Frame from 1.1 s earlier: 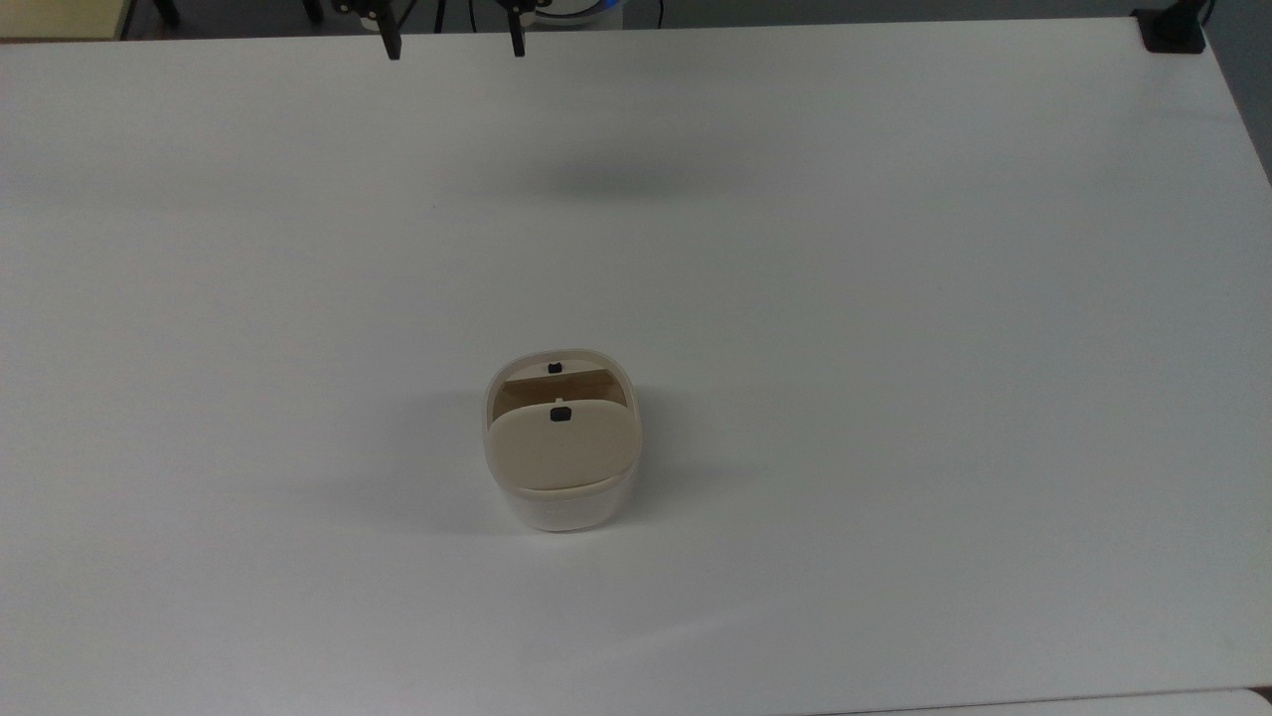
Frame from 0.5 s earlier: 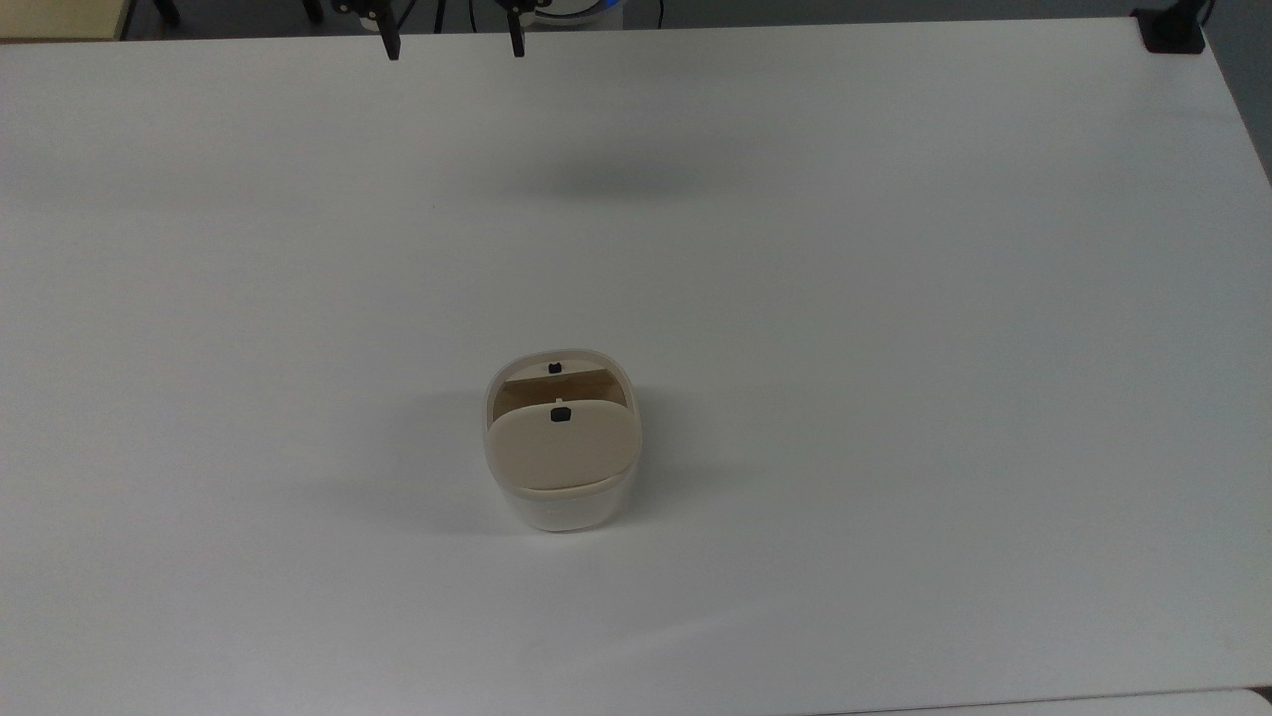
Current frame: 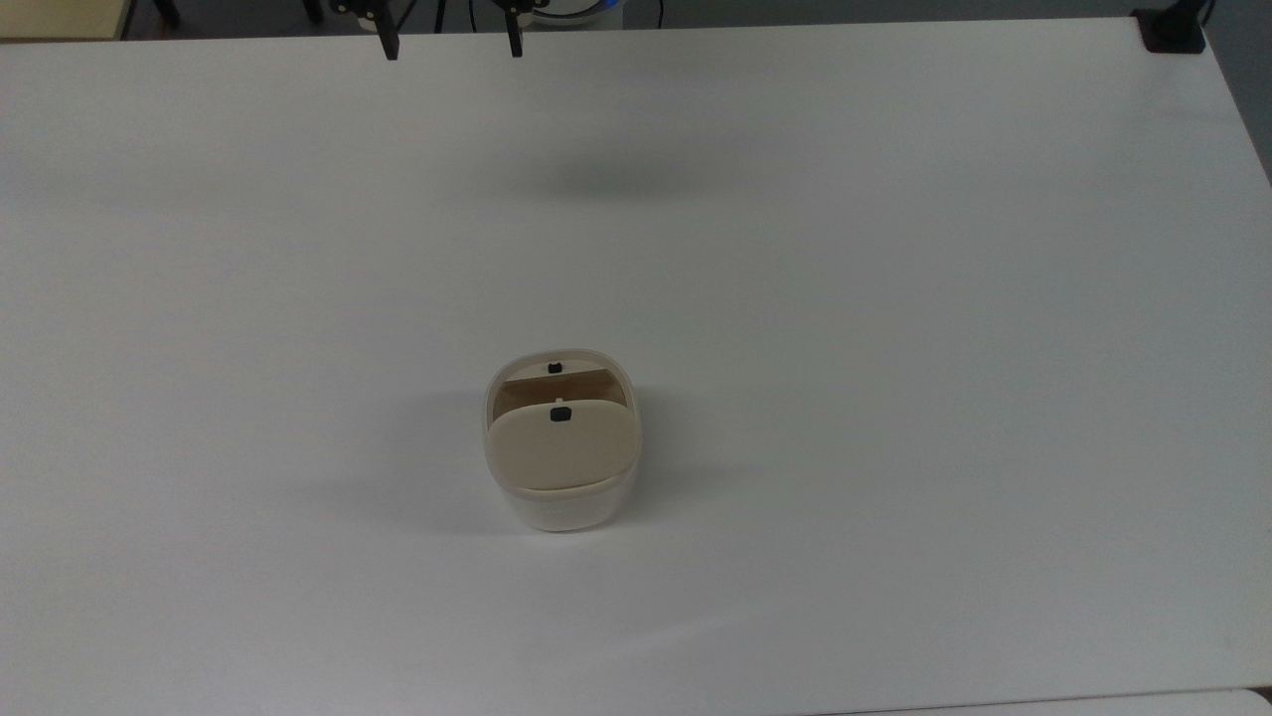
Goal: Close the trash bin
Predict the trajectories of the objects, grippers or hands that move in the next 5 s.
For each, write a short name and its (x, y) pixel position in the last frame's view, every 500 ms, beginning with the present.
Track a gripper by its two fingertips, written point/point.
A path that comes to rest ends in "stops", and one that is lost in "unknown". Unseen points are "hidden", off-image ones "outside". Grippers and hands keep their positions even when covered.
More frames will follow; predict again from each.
beige trash bin lid: (562, 445) (562, 445) (562, 445) (562, 445) (562, 445) (562, 445) (562, 440) (560, 429) stops
gripper: (400, 53)/(512, 50) (402, 107)/(511, 125) (465, 237)/(536, 283) (514, 335)/(523, 354) (551, 412)/(551, 413) (578, 442)/(579, 442) (569, 430)/(569, 430) (561, 399)/(561, 400) (566, 376)/(566, 376) stops

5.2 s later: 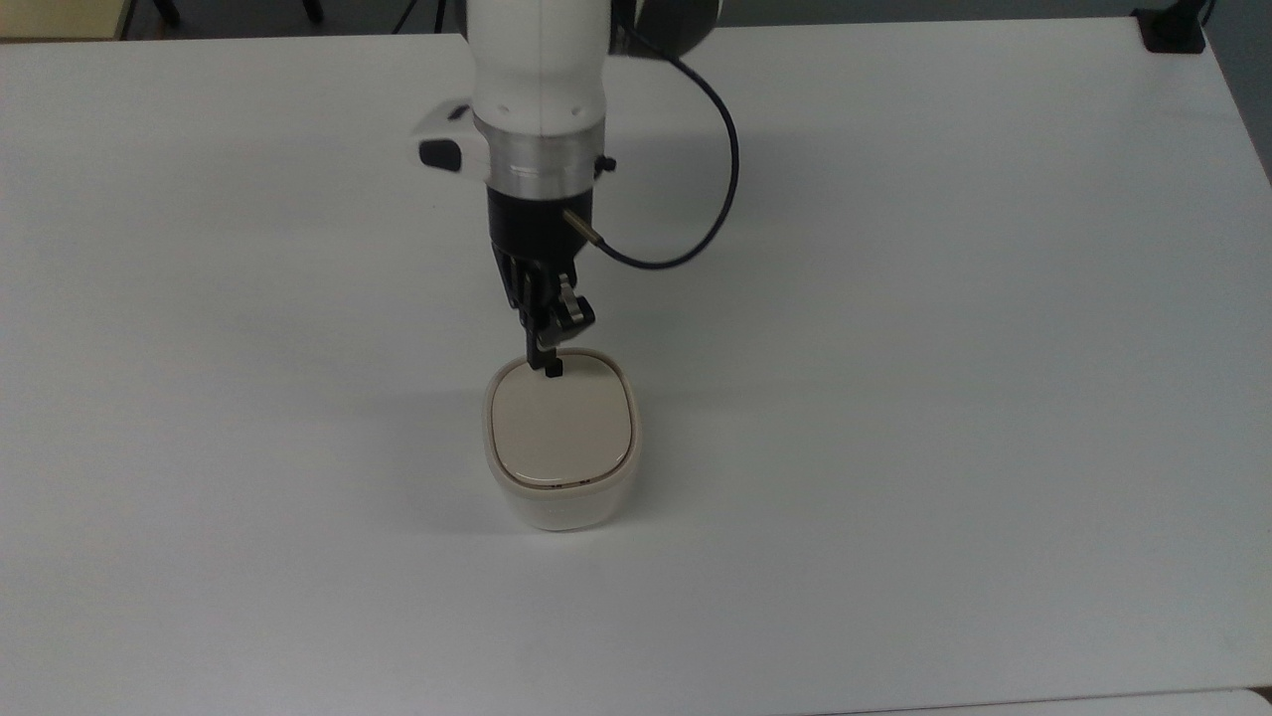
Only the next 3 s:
gripper: (547, 360)/(547, 361) (495, 165)/(496, 166) (452, 73)/(456, 73) (420, 58)/(461, 63) (389, 41)/(501, 53) stops

